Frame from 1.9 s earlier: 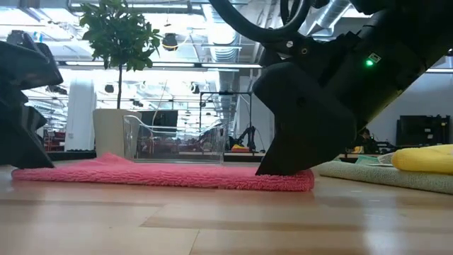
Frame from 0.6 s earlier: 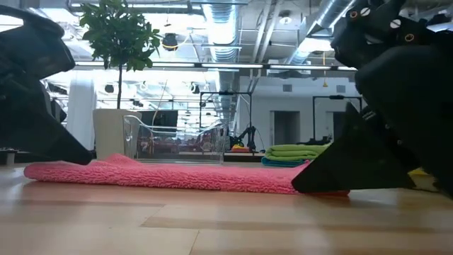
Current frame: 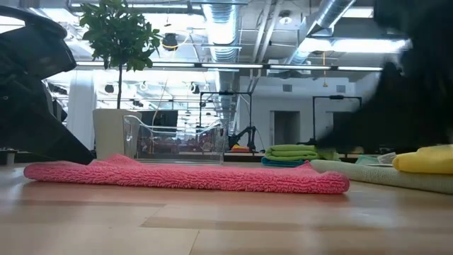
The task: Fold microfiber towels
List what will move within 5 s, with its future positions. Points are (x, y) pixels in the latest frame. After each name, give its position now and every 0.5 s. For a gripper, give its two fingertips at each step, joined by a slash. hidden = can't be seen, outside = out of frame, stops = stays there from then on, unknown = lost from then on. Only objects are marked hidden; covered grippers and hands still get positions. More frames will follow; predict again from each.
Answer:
pink microfiber towel: (186, 176) (190, 176) (190, 176) (190, 176) (186, 175) (177, 172) (168, 169) (159, 169) (150, 172) (145, 174) (145, 174)
robot's right gripper: (318, 147)/(322, 146) (328, 144)/(331, 143) (354, 168)/(347, 161) (344, 180)/(332, 167) (339, 200)/(332, 187) (288, 141)/(287, 140) (215, 119)/(215, 119) (182, 134)/(184, 134) (158, 144)/(162, 143) (132, 133)/(147, 132) (122, 67)/(144, 79)

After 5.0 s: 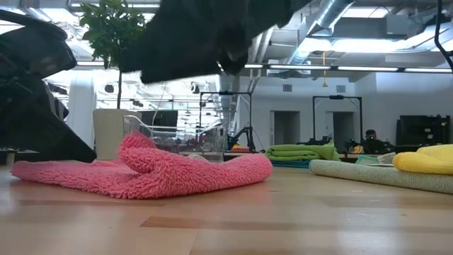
pink microfiber towel: (145, 174) (145, 174) (145, 173) (131, 165) (121, 167) (115, 171) (115, 171) (115, 171) (116, 173) (117, 176) (118, 178)
robot's left gripper: (93, 160)/(93, 160) (95, 157)/(95, 157) (95, 157)/(95, 157) (95, 157)/(95, 157) (97, 158)/(97, 158) (97, 163)/(97, 163) (96, 131)/(96, 131) (117, 92)/(117, 92) (104, 154)/(104, 154) (89, 173)/(89, 173) (95, 169)/(95, 169)
robot's right gripper: (122, 67)/(144, 79) (118, 138)/(147, 139) (130, 143)/(137, 144) (99, 100)/(100, 101) (81, 79)/(83, 81) (74, 138)/(79, 139) (89, 94)/(110, 101) (130, 136)/(144, 138) (141, 176)/(153, 173) (93, 119)/(111, 124) (88, 193)/(108, 190)

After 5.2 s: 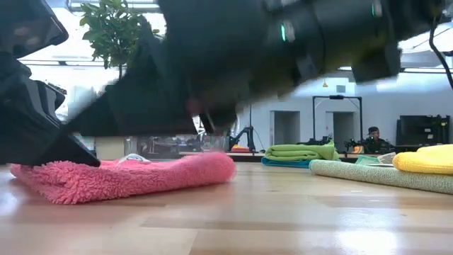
pink microfiber towel: (119, 179) (119, 178) (119, 178) (120, 178) (120, 177) (118, 176) (120, 177) (120, 175) (119, 173) (118, 166) (117, 152)
robot's left gripper: (95, 169)/(95, 169) (90, 155)/(90, 155) (93, 153)/(93, 153) (71, 65)/(71, 65) (37, 152)/(42, 146) (28, 175)/(32, 174) (35, 174)/(36, 174) (41, 172)/(42, 171) (48, 137)/(49, 136) (72, 121)/(71, 120) (99, 82)/(99, 79)
robot's right gripper: (61, 131)/(84, 135) (156, 144)/(165, 142) (188, 167)/(191, 166) (175, 70)/(179, 73) (173, 81)/(176, 83) (166, 80)/(169, 83) (37, 89)/(40, 91) (32, 186)/(35, 186) (31, 169)/(34, 169) (124, 127)/(126, 127) (153, 176)/(155, 175)

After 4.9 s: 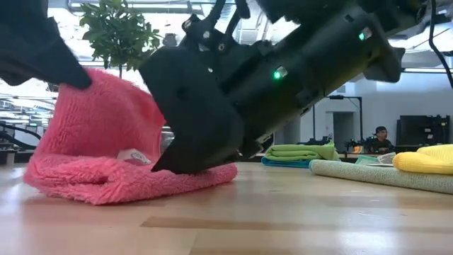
pink microfiber towel: (116, 152) (119, 152) (119, 161) (122, 163) (126, 164) (130, 165) (134, 167) (137, 171) (139, 176) (142, 181) (143, 183)
robot's left gripper: (89, 91)/(88, 88) (119, 95)/(118, 92) (127, 122)/(127, 120) (127, 134)/(127, 131) (135, 144)/(135, 142) (139, 144)/(138, 142) (146, 118)/(145, 114) (162, 77)/(155, 44) (169, 113)/(169, 112) (156, 207)/(156, 207) (155, 209)/(155, 209)
robot's right gripper: (156, 175)/(157, 175) (149, 174)/(151, 173) (150, 174)/(152, 174) (173, 146)/(177, 146) (208, 101)/(213, 101) (162, 129)/(163, 130) (194, 181)/(195, 181) (193, 181)/(195, 180) (193, 181)/(195, 181) (172, 130)/(173, 131) (164, 191)/(167, 191)

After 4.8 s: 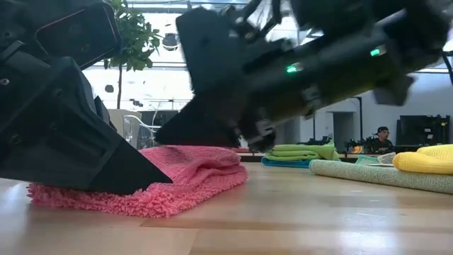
pink microfiber towel: (142, 181) (145, 186) (145, 186) (145, 186) (144, 187) (157, 179) (156, 178) (156, 178) (161, 177) (216, 175) (264, 134)
robot's left gripper: (155, 209)/(155, 209) (150, 212)/(150, 212) (150, 212)/(150, 212) (155, 210)/(155, 210) (164, 189)/(164, 189) (123, 76)/(123, 76) (123, 131)/(123, 131) (112, 152)/(112, 152) (110, 156)/(110, 156) stops
robot's right gripper: (157, 142)/(160, 143) (169, 153)/(171, 154) (174, 178)/(176, 178) (160, 93)/(162, 94) (150, 181)/(152, 181) (156, 156)/(157, 157) (214, 101)/(226, 111) (200, 173)/(219, 178) (218, 195)/(225, 196) (238, 155)/(239, 155) (266, 103)/(267, 103)

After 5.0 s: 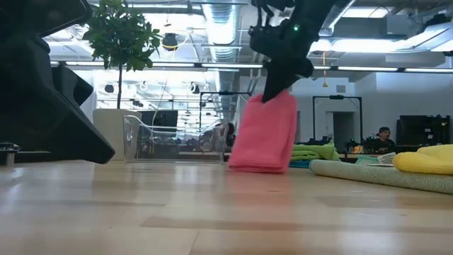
pink microfiber towel: (264, 134) (280, 128) (291, 131) (299, 135) (294, 137) (293, 137) (299, 144) (297, 143) stops
robot's left gripper: (109, 159)/(109, 159) (102, 172)/(102, 172) (102, 176)/(102, 176) (120, 174)/(120, 174) (124, 177)/(124, 177) (121, 180)/(121, 180) (121, 177)/(121, 177) (127, 171)/(126, 172) (245, 110)/(253, 93) (246, 111)/(251, 86) (241, 117)/(246, 95)
robot's right gripper: (266, 103)/(267, 103) (279, 101)/(279, 101) (291, 111)/(292, 111) (305, 130)/(306, 130) (301, 132)/(304, 131) (270, 123)/(277, 125) (283, 145)/(288, 146) (279, 100)/(283, 103) (382, 103)/(392, 106) (418, 146)/(421, 140) (432, 168)/(434, 165)

